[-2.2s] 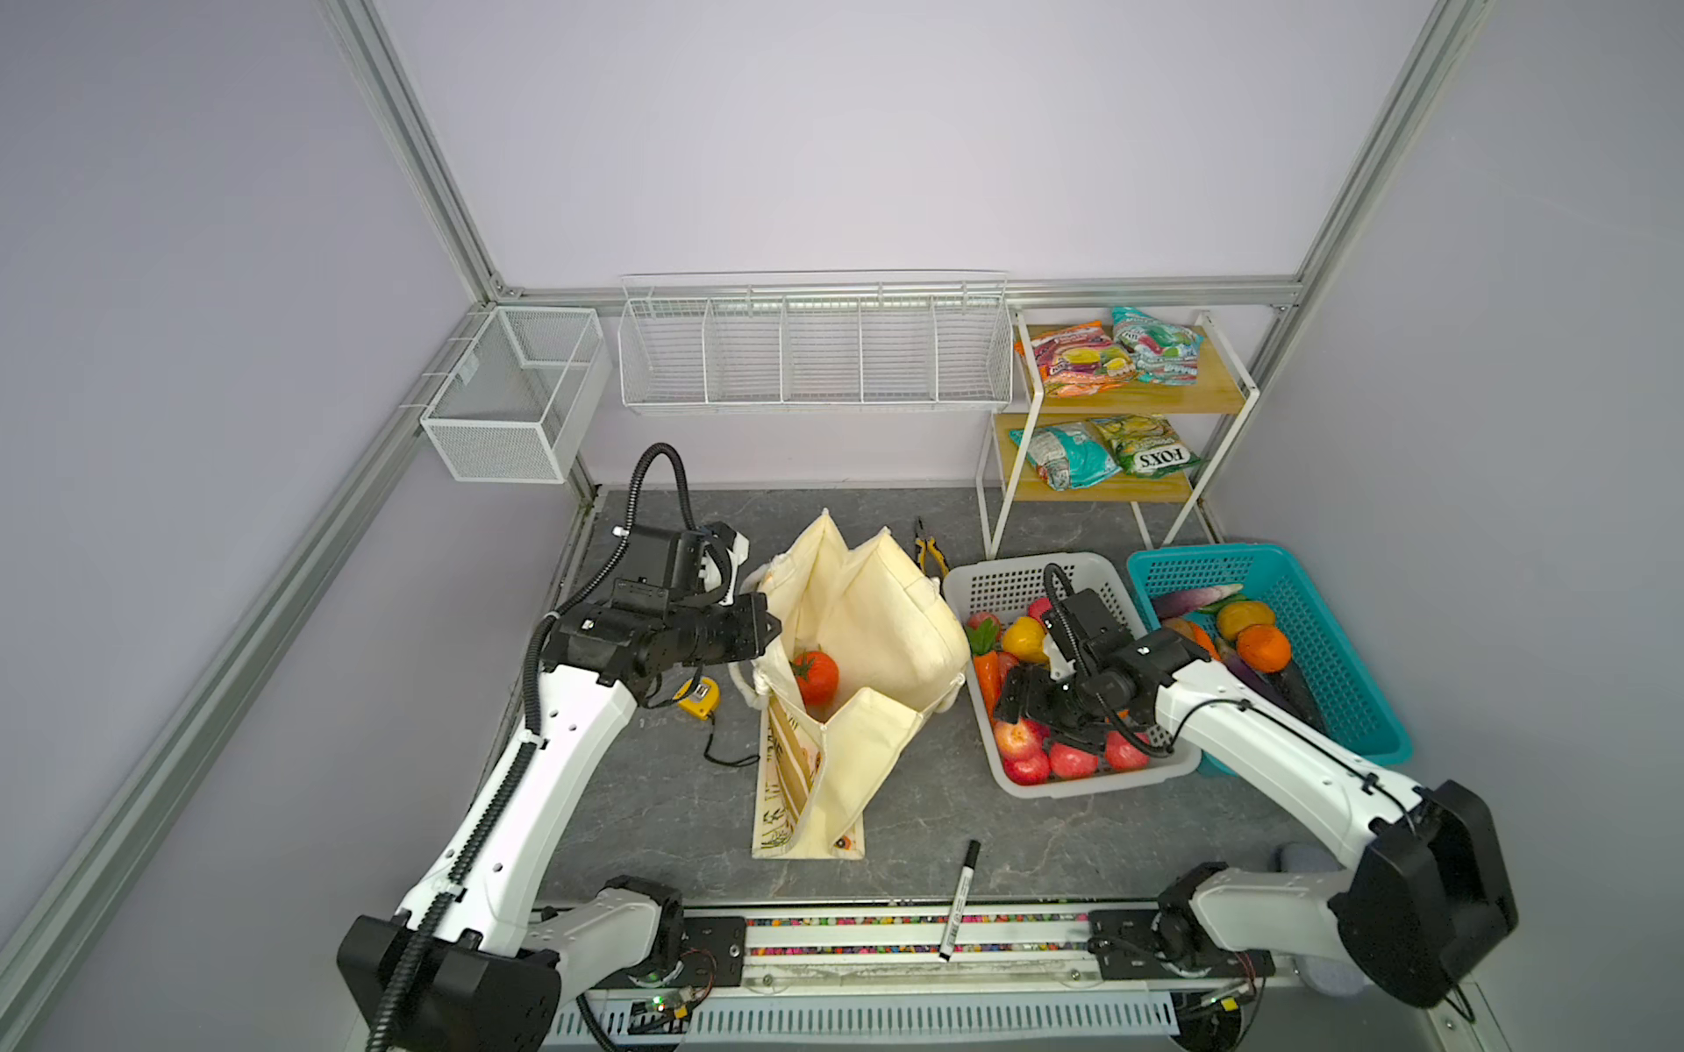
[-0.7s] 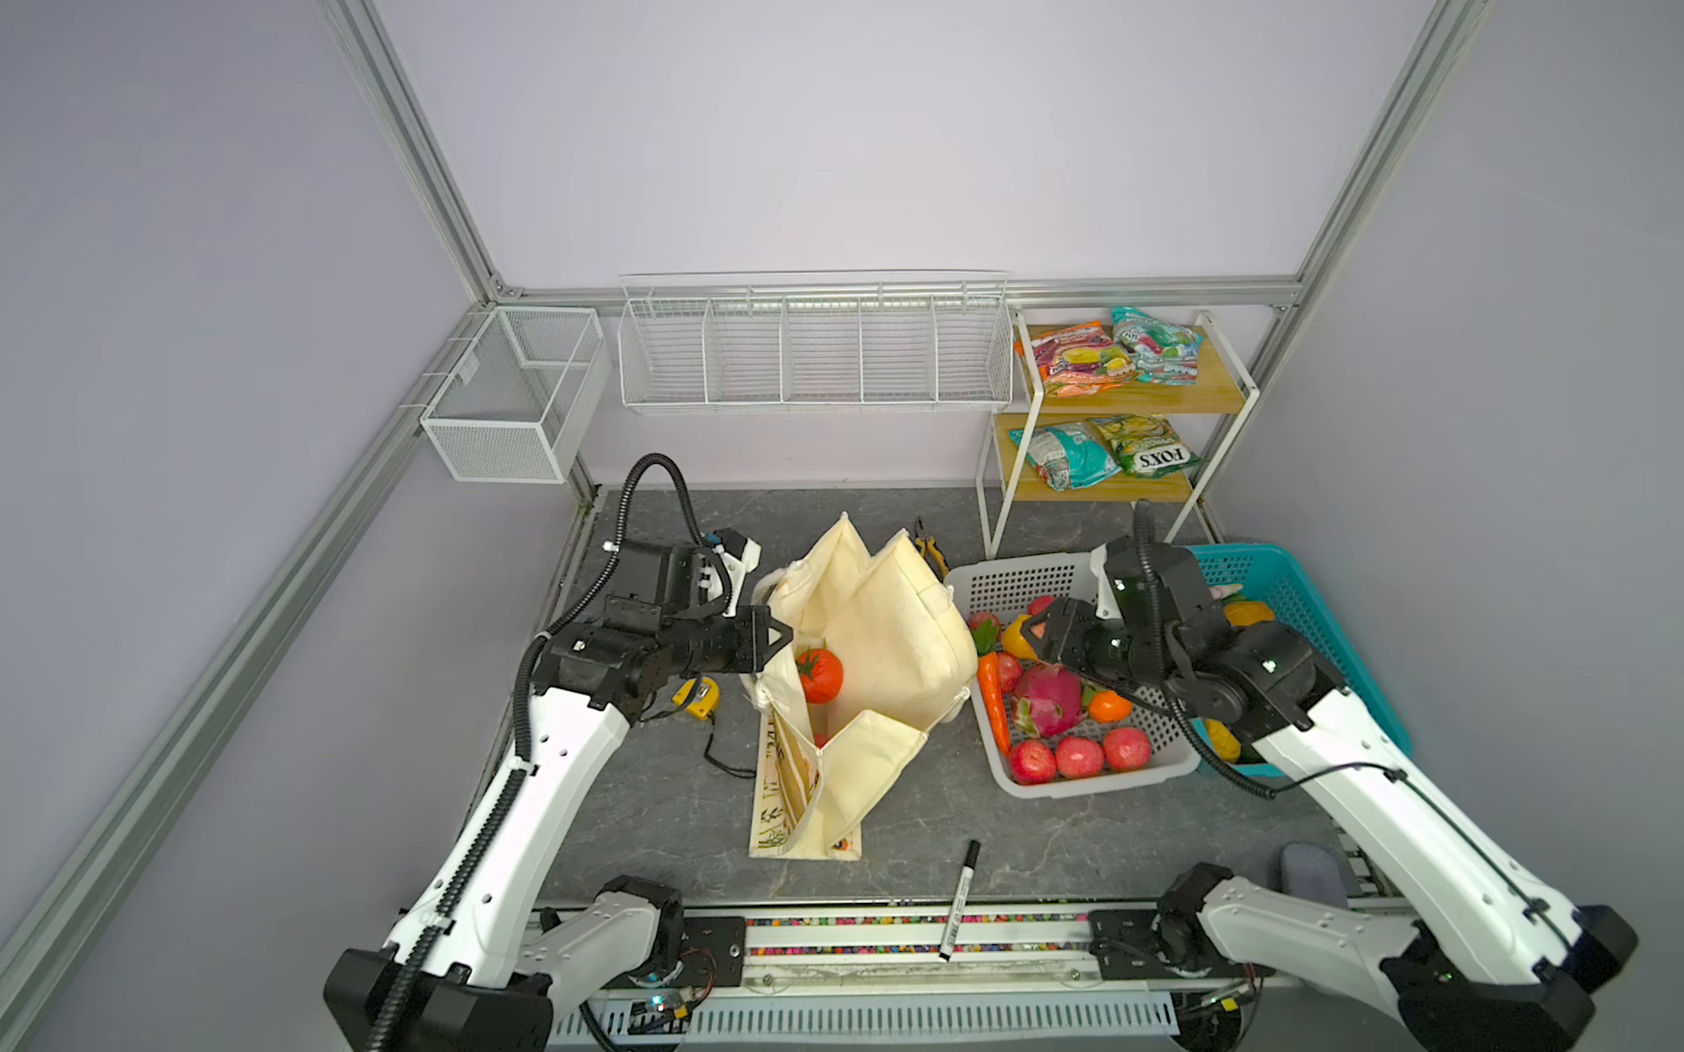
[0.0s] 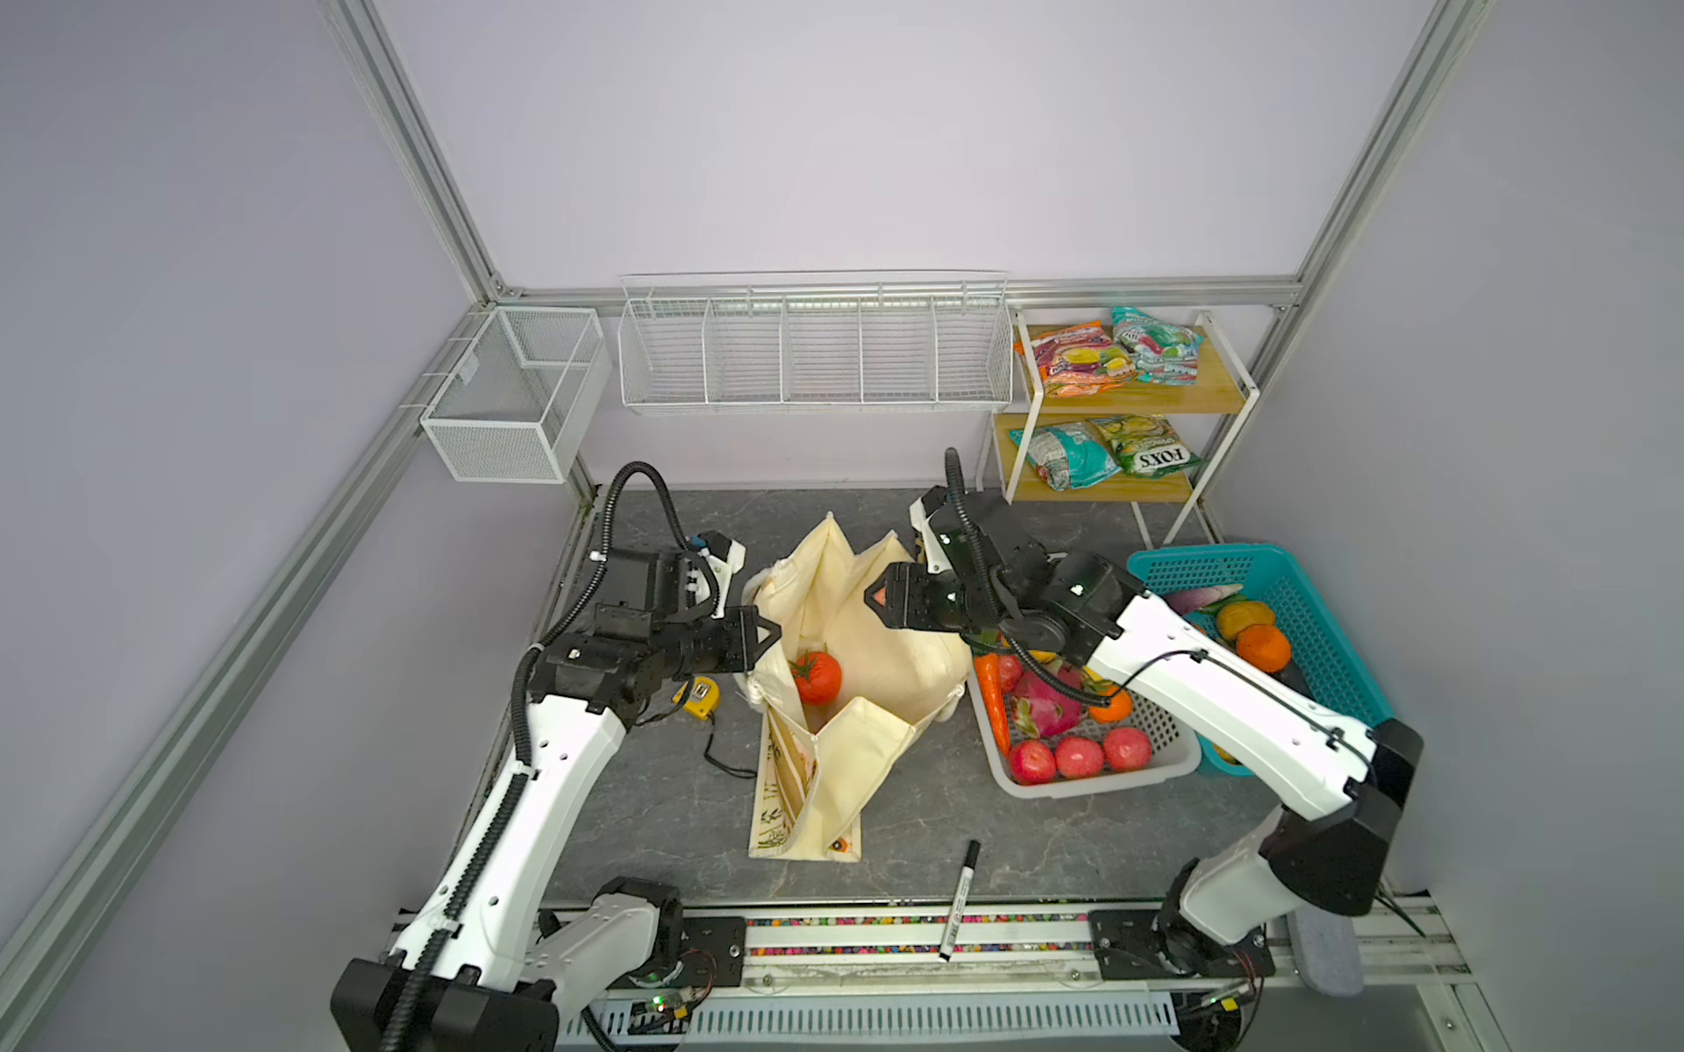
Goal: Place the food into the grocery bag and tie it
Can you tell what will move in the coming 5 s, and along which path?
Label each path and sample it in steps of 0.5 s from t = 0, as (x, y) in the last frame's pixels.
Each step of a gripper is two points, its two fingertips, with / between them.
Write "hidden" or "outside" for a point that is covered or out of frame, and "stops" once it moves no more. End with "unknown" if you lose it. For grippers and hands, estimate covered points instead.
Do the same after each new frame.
red-yellow apple: (884, 594) (838, 619) (811, 642) hidden hidden (805, 705) stops
right gripper: (874, 613)/(871, 581) (827, 638)/(824, 605) (802, 674)/(796, 640) (805, 702)/(795, 671) (808, 718)/(795, 689) (816, 718)/(803, 684) (816, 716)/(799, 678) (811, 685)/(792, 645) (883, 627)/(867, 575) (1014, 629)/(1010, 574) (1091, 659)/(1091, 609)

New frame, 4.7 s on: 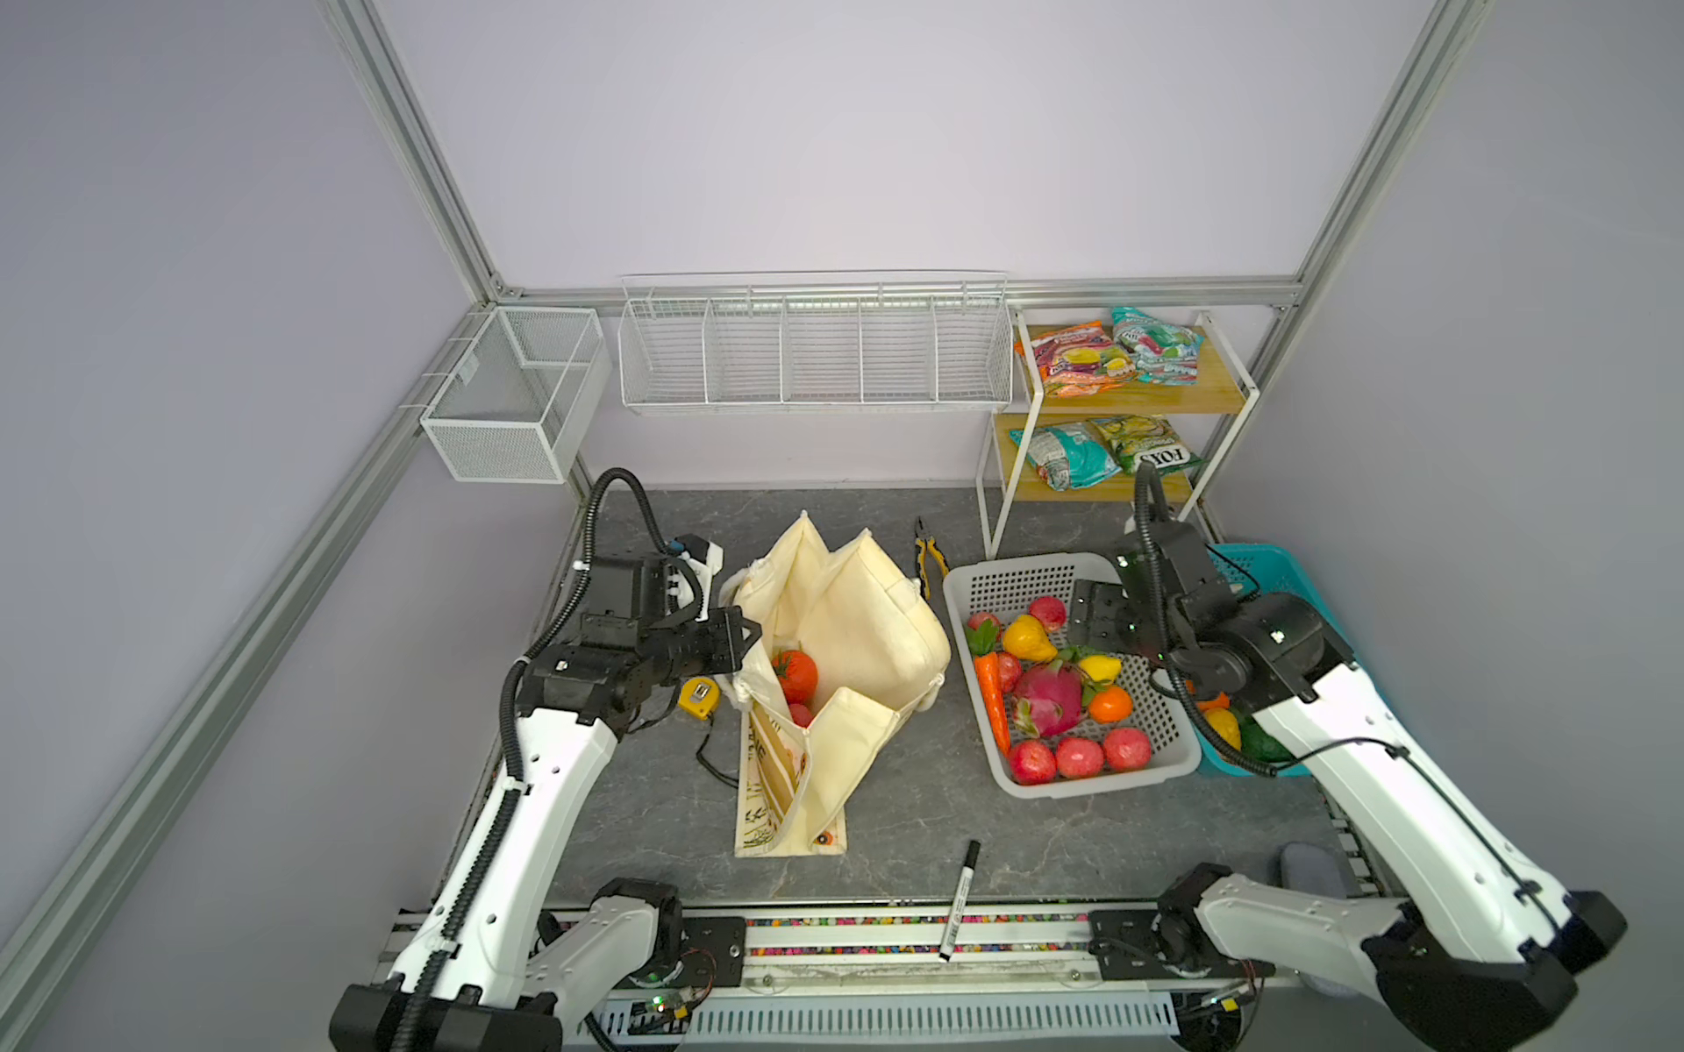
right gripper: (1071, 644)/(1074, 592) (1105, 668)/(1103, 621) (1105, 686)/(1100, 642) (1096, 660)/(1075, 629) (1073, 635)/(1036, 614) (1056, 626)/(1008, 608) stops

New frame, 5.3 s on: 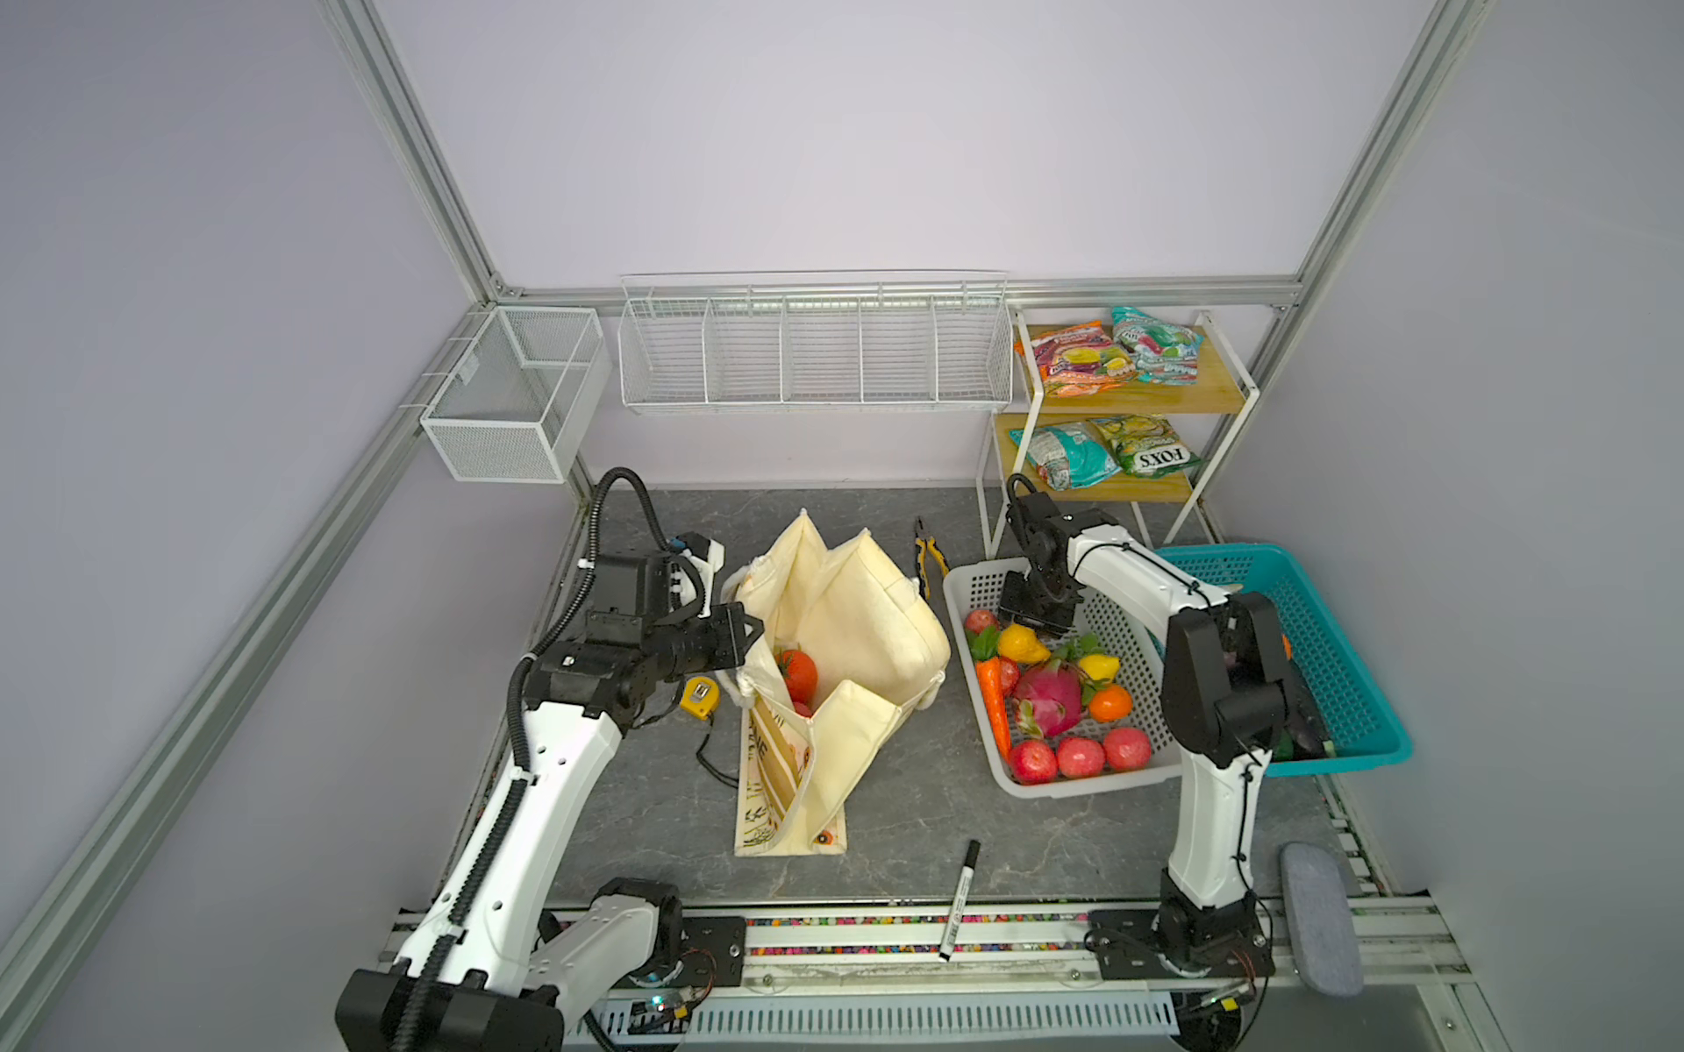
yellow pear: (1021, 642) (1021, 639) (1021, 639) (1021, 639) (1021, 640) (1024, 638) (1017, 598) (940, 564) (847, 581) hidden hidden
right gripper: (1042, 631)/(1000, 615) (1058, 613)/(1018, 597) (1052, 618)/(1000, 600) (1042, 641)/(985, 616) (1042, 648)/(989, 622) (1042, 646)/(1000, 627) (1027, 608)/(992, 591) (943, 582)/(922, 555) (846, 621)/(832, 584) (835, 654)/(818, 622) (825, 687)/(805, 661)

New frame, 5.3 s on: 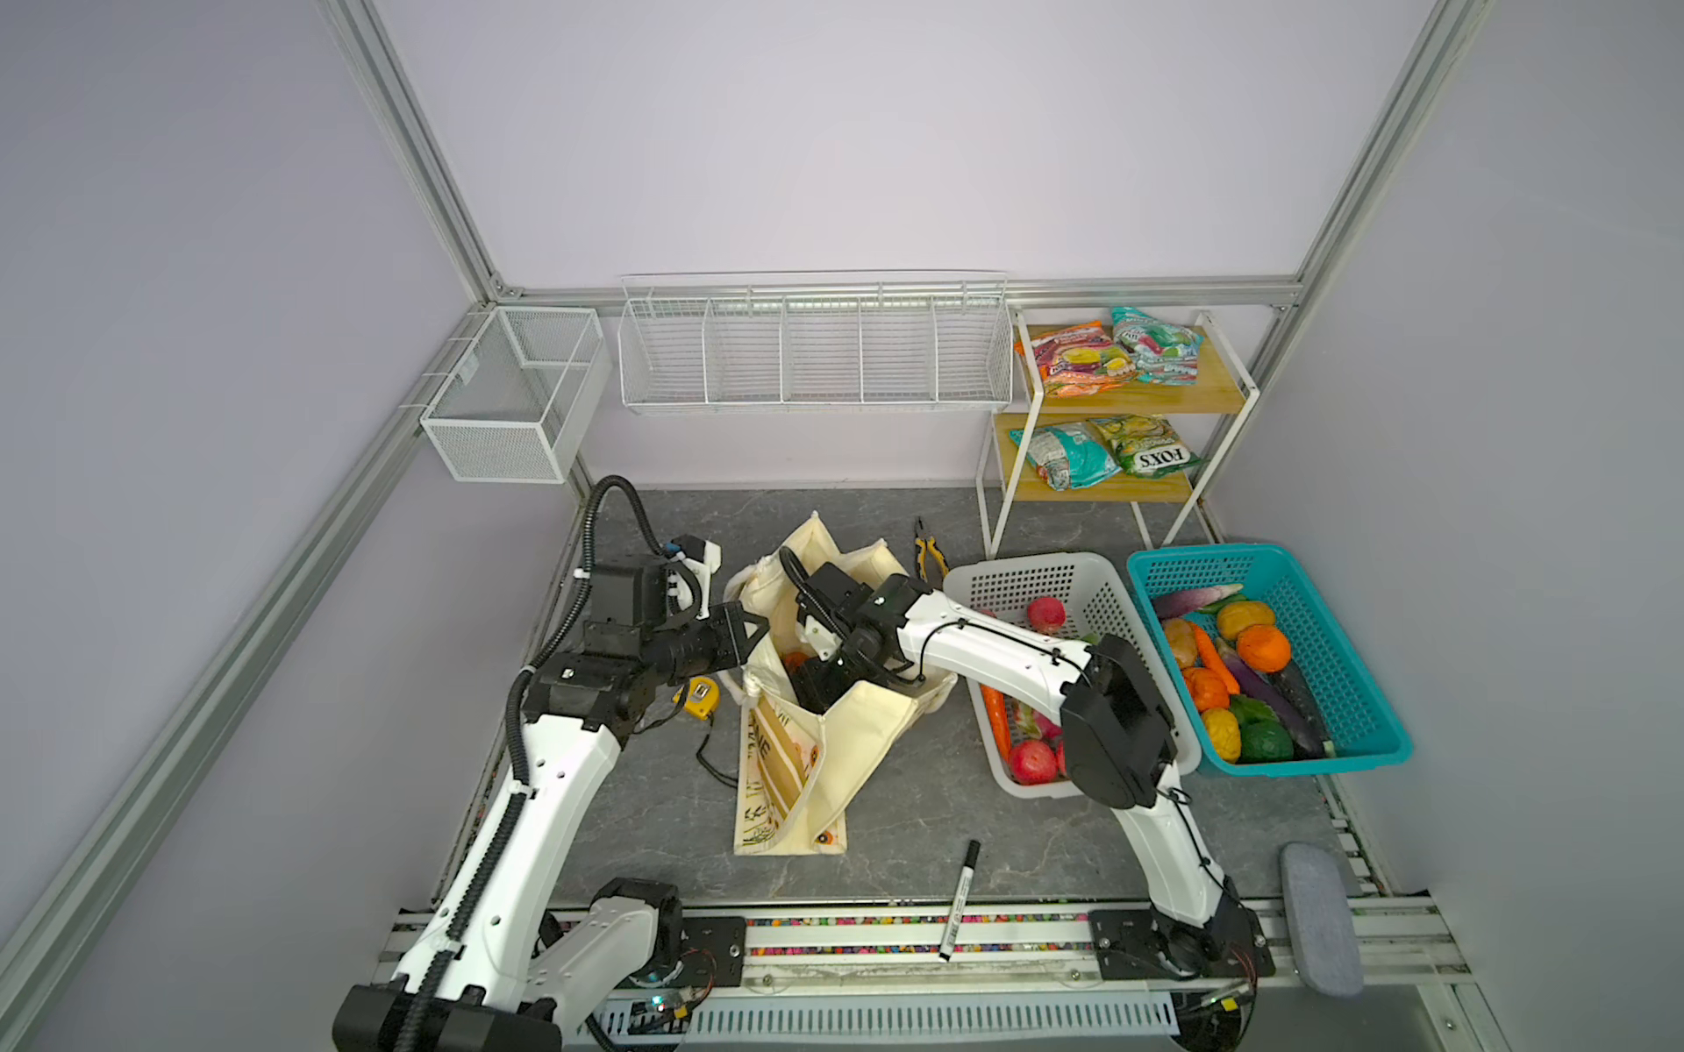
yellow pear: hidden hidden (863, 642) (842, 661) (837, 665) (834, 668) (830, 672) stops
right gripper: (818, 707)/(797, 684) (834, 703)/(813, 673) (866, 675)/(845, 633) (872, 660)/(848, 613) (934, 649)/(915, 600) (1022, 644)/(1000, 598) (1113, 641)/(1086, 600) (1203, 637)/(1172, 602) (1238, 645)/(1205, 606) (1260, 656)/(1224, 611) (1267, 661)/(1231, 614)

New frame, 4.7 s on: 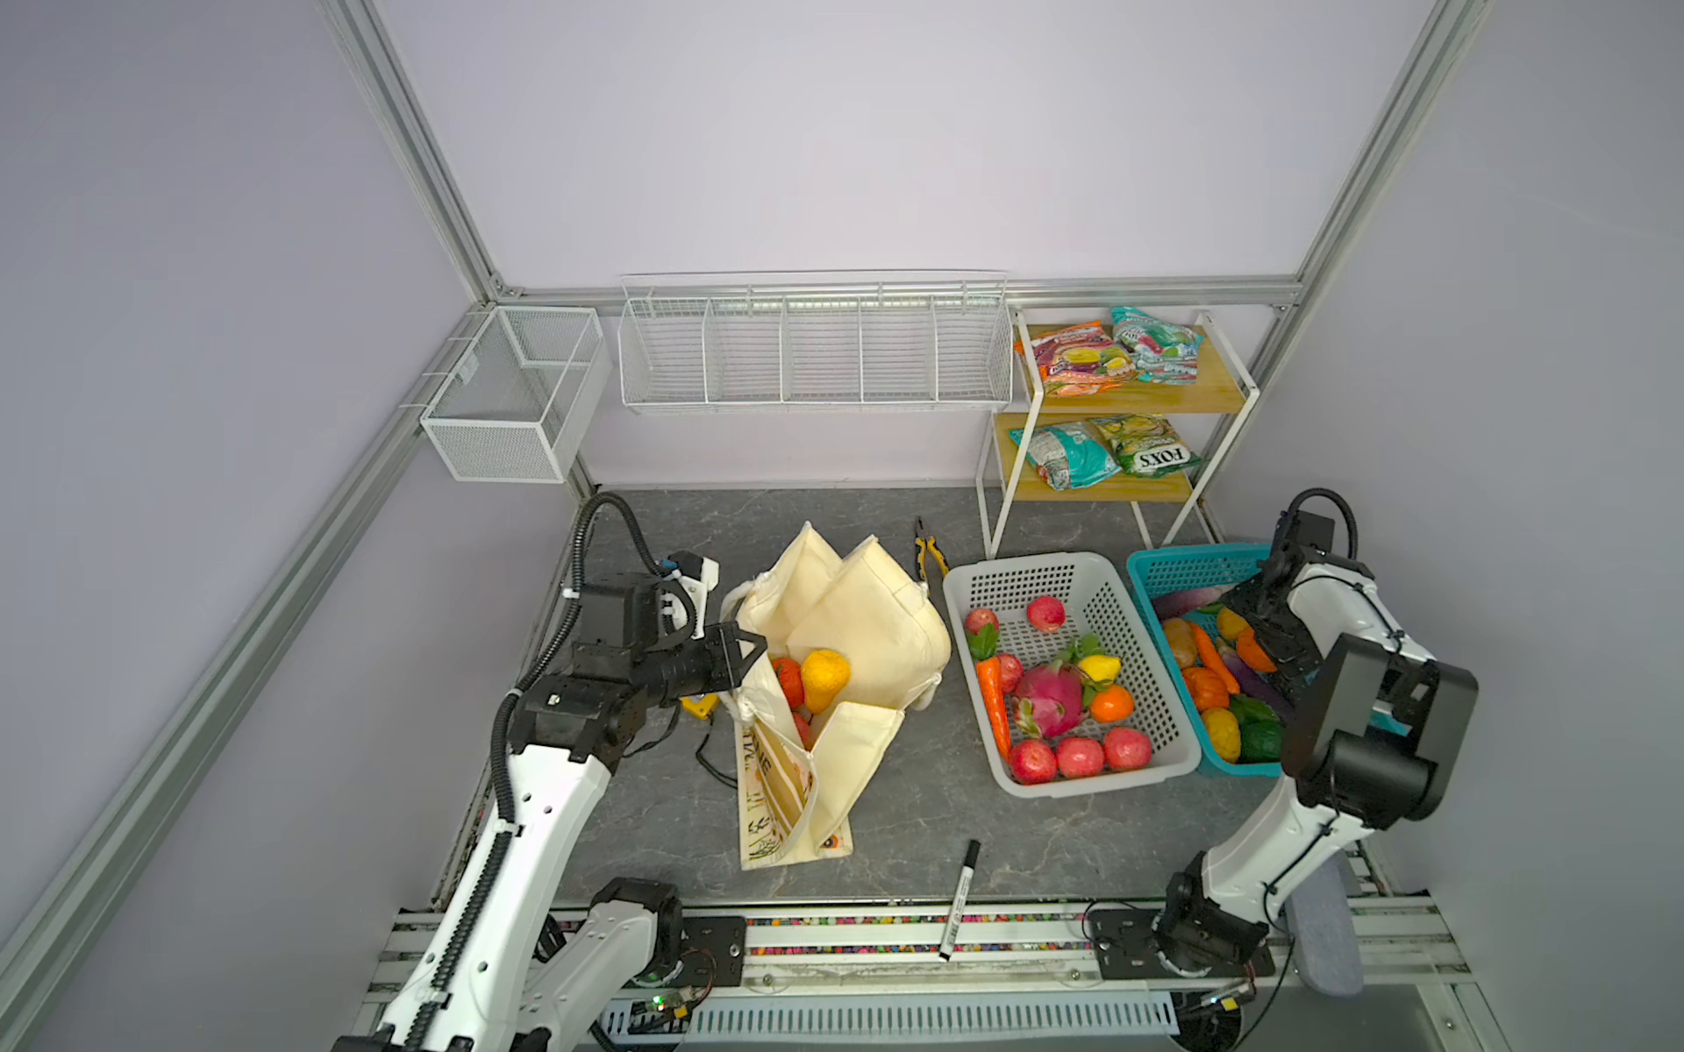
small orange pumpkin: (1260, 647) (1258, 646) (1257, 645) (1230, 639) (1107, 614) (983, 588) (878, 576) (850, 615) (822, 655) (814, 684) (820, 703)
right gripper: (1268, 660)/(1231, 613) (1266, 661)/(1231, 615) (1264, 662)/(1231, 617) (1238, 658)/(1208, 613) (1110, 635)/(1091, 589) (983, 613)/(975, 564) (876, 602)/(875, 553) (846, 641)/(840, 595) (817, 679)/(806, 638) (809, 704)/(793, 667) (814, 715)/(793, 679)

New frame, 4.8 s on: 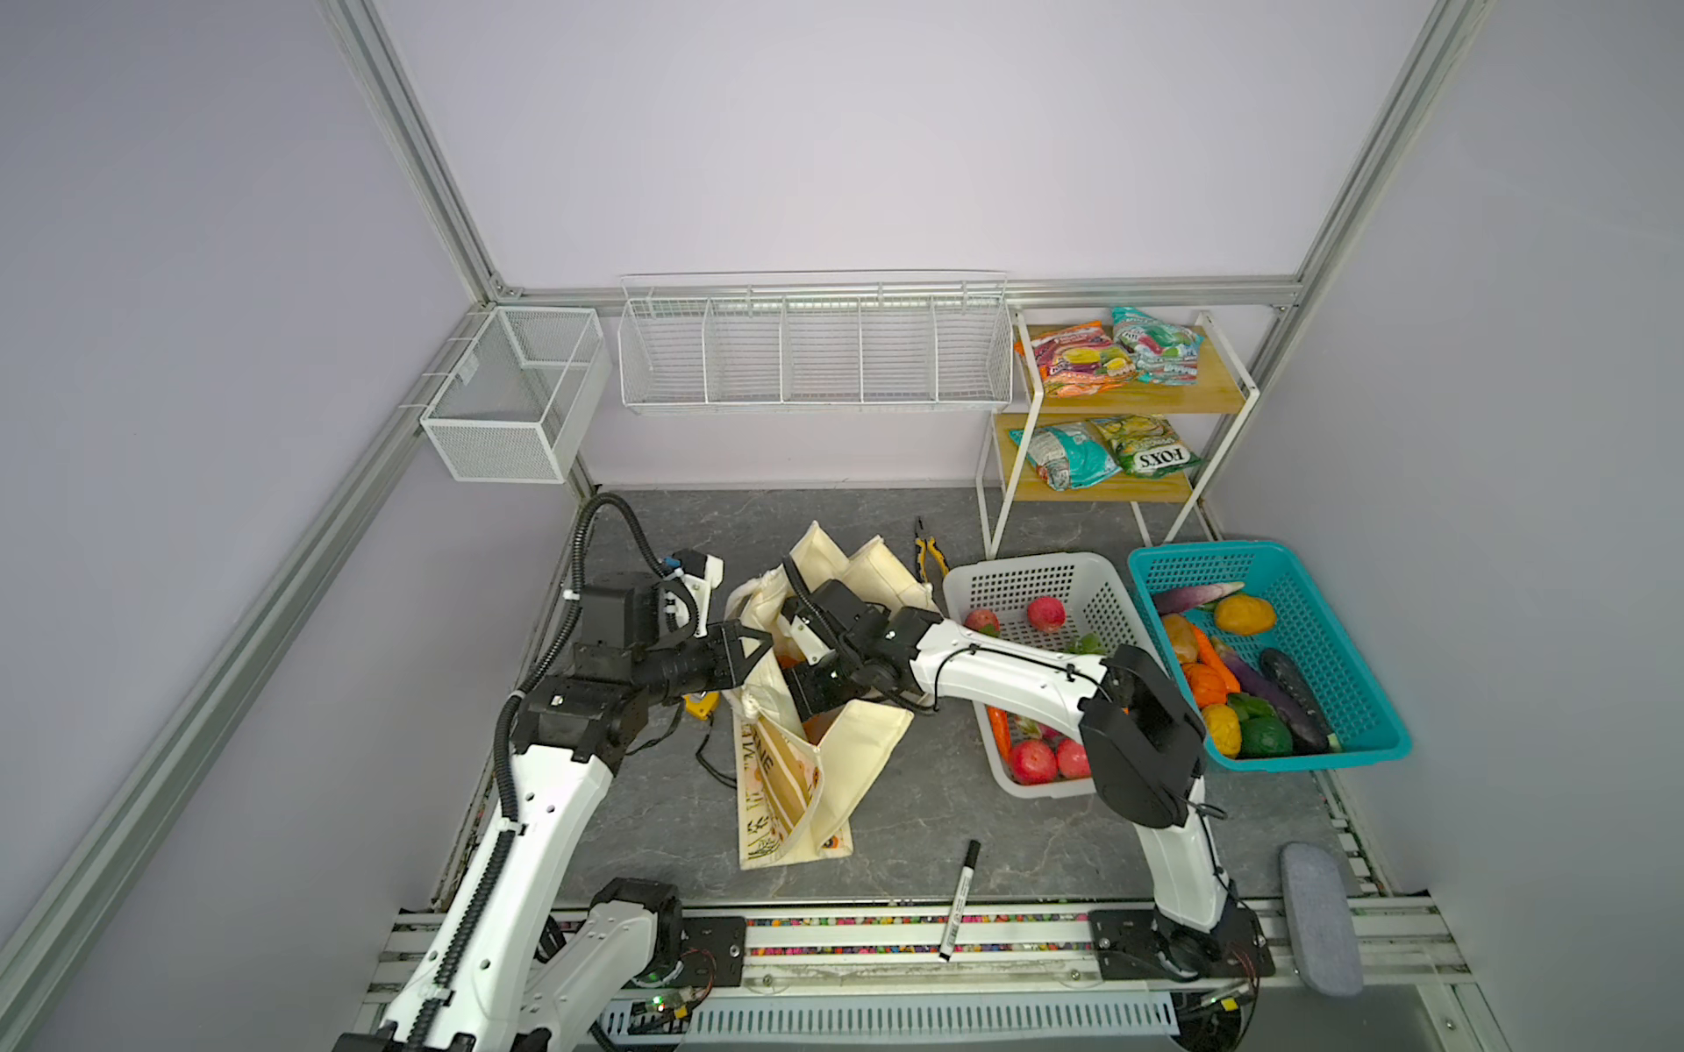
right gripper: (813, 713)/(795, 679) (816, 718)/(789, 679) (840, 656)/(814, 612) (1060, 560)/(1063, 513) (1226, 608)/(1205, 571) (1250, 626)/(1216, 594) (1248, 633)/(1214, 602) (1247, 636)/(1214, 605) (1247, 635)/(1216, 605) (1247, 634)/(1218, 605) (1239, 619)/(1214, 592)

